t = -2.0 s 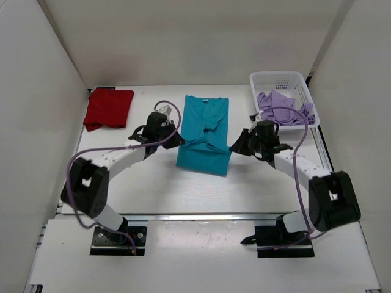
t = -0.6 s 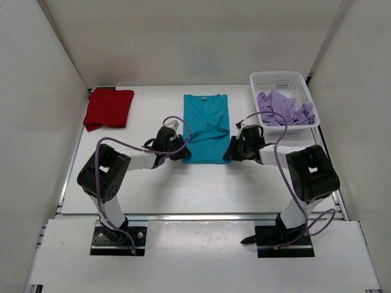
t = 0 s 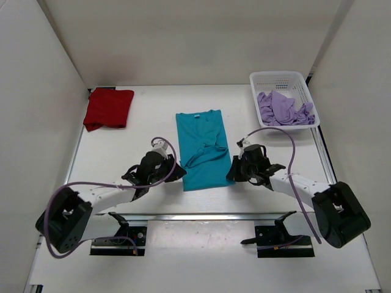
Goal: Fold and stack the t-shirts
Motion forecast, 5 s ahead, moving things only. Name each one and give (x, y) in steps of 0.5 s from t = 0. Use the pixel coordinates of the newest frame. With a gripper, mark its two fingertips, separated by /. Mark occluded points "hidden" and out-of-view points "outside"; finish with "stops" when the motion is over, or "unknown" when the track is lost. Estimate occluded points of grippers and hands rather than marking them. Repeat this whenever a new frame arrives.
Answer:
teal t-shirt: (203, 151) (203, 151) (202, 149) (201, 149) (200, 150) (200, 150) (200, 150) (200, 149) (200, 149) (201, 142) (192, 128)
robot's left gripper: (182, 172)/(186, 172) (190, 181)/(193, 181) (185, 180)/(189, 179) (180, 179)/(184, 179) (172, 180)/(181, 180) (176, 182)/(183, 182) (176, 183)/(185, 183) (180, 187)/(180, 187) (172, 195)/(172, 195) (176, 132)/(176, 132) (159, 122)/(167, 117)
robot's right gripper: (226, 177)/(226, 177) (209, 165)/(209, 165) (205, 155)/(205, 155) (204, 140)/(204, 140) (219, 176)/(226, 175) (225, 182)/(228, 182) (224, 182)/(226, 182) (224, 183)/(224, 183) (223, 194)/(223, 194) (223, 120)/(223, 120) (209, 97)/(214, 98)

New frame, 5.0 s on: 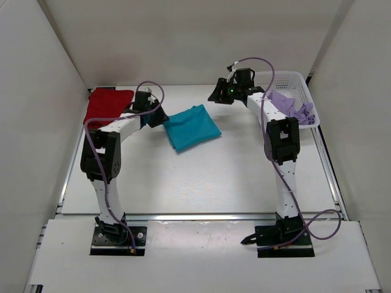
teal t-shirt: (192, 128) (192, 128) (192, 128) (192, 128) (197, 125) (159, 105) (113, 99) (108, 101) stops
purple t-shirt: (283, 110) (283, 110) (283, 110) (283, 110) (283, 110) (283, 110) (283, 110) (283, 110) (283, 111) (278, 111) (268, 114)
white plastic basket: (283, 101) (283, 101) (283, 101) (283, 101) (283, 101) (283, 101) (283, 101) (283, 101) (282, 101) (277, 102) (270, 106)
robot's left gripper: (161, 122)/(168, 118) (175, 118)/(181, 115) (160, 132)/(166, 127) (161, 139)/(171, 131) (177, 132)/(179, 130) (177, 98)/(177, 98) (93, 116)/(97, 100) (130, 124)/(140, 111) (169, 136)/(187, 135) (169, 135)/(187, 136) (173, 134)/(191, 138)
robot's right gripper: (209, 99)/(214, 100) (206, 113)/(206, 113) (206, 128)/(206, 128) (199, 125)/(205, 125) (202, 123)/(208, 123) (215, 155)/(219, 155) (205, 173)/(210, 173) (220, 156)/(220, 156) (272, 108)/(272, 108) (253, 118)/(253, 118) (225, 127)/(225, 127)

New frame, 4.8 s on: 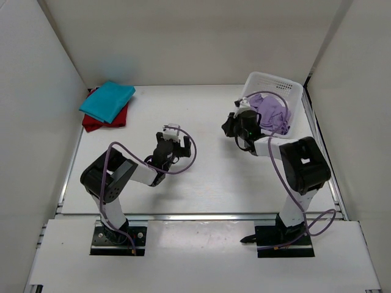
purple t-shirt: (269, 114) (267, 114) (267, 114) (267, 114) (270, 113) (278, 112) (286, 110) (285, 110) (283, 109) (283, 109) (262, 102)
white plastic basket: (270, 106) (269, 106) (269, 106) (269, 106) (271, 105) (278, 103) (285, 102) stops
robot's left gripper: (171, 138)/(190, 141) (177, 131)/(195, 138) (169, 123)/(185, 123) (176, 131)/(193, 133) (175, 129)/(188, 129) (182, 131)/(183, 131) (189, 133)/(191, 133) (183, 141)/(194, 142) (196, 153)/(203, 154) (196, 154)/(204, 156) (187, 145)/(195, 146)
robot's right gripper: (223, 125)/(223, 125) (214, 125)/(214, 125) (206, 134)/(217, 130) (205, 110)/(221, 107) (217, 114)/(221, 114) (223, 122)/(223, 122) (247, 124)/(247, 124) (259, 106)/(261, 107) (293, 110)/(304, 115) (297, 110)/(301, 111) (292, 75)/(292, 75)

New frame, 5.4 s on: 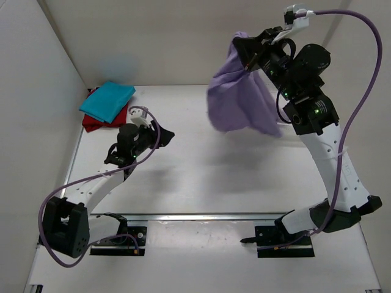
purple t-shirt: (242, 95) (214, 133) (203, 154) (202, 155) (202, 150) (202, 124) (196, 108) (186, 137) (186, 137) stops
robot's left gripper: (165, 134)/(174, 133) (148, 135)/(158, 133) (167, 151)/(177, 150) (163, 150)/(174, 148) (178, 143)/(178, 143) (167, 49)/(167, 49) (117, 70)/(117, 69) (133, 132)/(140, 124) (142, 161)/(151, 155) (139, 163)/(148, 158) (140, 163)/(147, 158)
robot's right gripper: (236, 38)/(236, 38) (235, 99)/(235, 99) (221, 109)/(221, 109) (233, 124)/(233, 124) (233, 130)/(233, 130) (244, 38)/(244, 38) (179, 152)/(183, 149) (208, 153)/(209, 153) (263, 155)/(269, 158) (260, 147)/(265, 150) (261, 148)/(261, 148)

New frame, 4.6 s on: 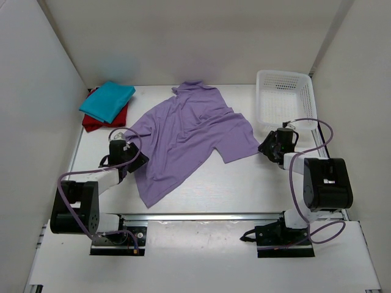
purple t-shirt: (186, 137) (190, 135) (192, 133) (191, 133) (191, 132) (193, 132) (193, 127) (194, 132) (191, 103) (187, 65) (184, 109)
robot's left gripper: (140, 164)/(148, 158) (142, 160)/(148, 155) (154, 134)/(159, 131) (130, 150)/(136, 145) (123, 168)/(128, 161) (131, 155)/(131, 155) (138, 122)/(138, 122) (107, 85)/(107, 85) (124, 93)/(124, 93) (86, 34)/(86, 34) (112, 116)/(112, 116)
robot's right gripper: (260, 147)/(264, 149) (261, 149)/(261, 149) (250, 165)/(250, 165) (250, 171)/(250, 171) (243, 170)/(243, 170) (245, 167)/(245, 167) (248, 133)/(248, 133) (268, 51)/(268, 51) (242, 60)/(242, 60) (293, 1)/(293, 1) (254, 114)/(254, 114)

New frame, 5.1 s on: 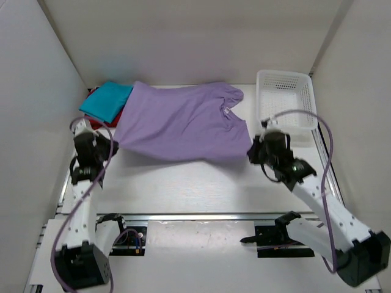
purple t-shirt: (183, 123) (189, 142) (188, 136) (188, 131) (188, 129) (188, 129) (188, 129) (188, 129) (193, 133) (195, 139) (195, 142)
robot's left gripper: (116, 142)/(116, 142) (124, 169)/(124, 169) (121, 156)/(121, 156) (120, 144)/(120, 144) (120, 137)/(127, 130) (117, 156)/(122, 150) (122, 157)/(123, 154) (121, 155)/(122, 154) (118, 159)/(119, 158) (118, 175)/(119, 173) (114, 172)/(126, 159)
robot's right gripper: (249, 152)/(249, 152) (250, 182)/(250, 182) (254, 154)/(254, 154) (246, 126)/(246, 126) (246, 122)/(247, 123) (240, 133)/(240, 133) (247, 163)/(254, 166) (251, 162)/(251, 162) (263, 165)/(263, 165) (266, 178)/(266, 178) (264, 166)/(266, 168)

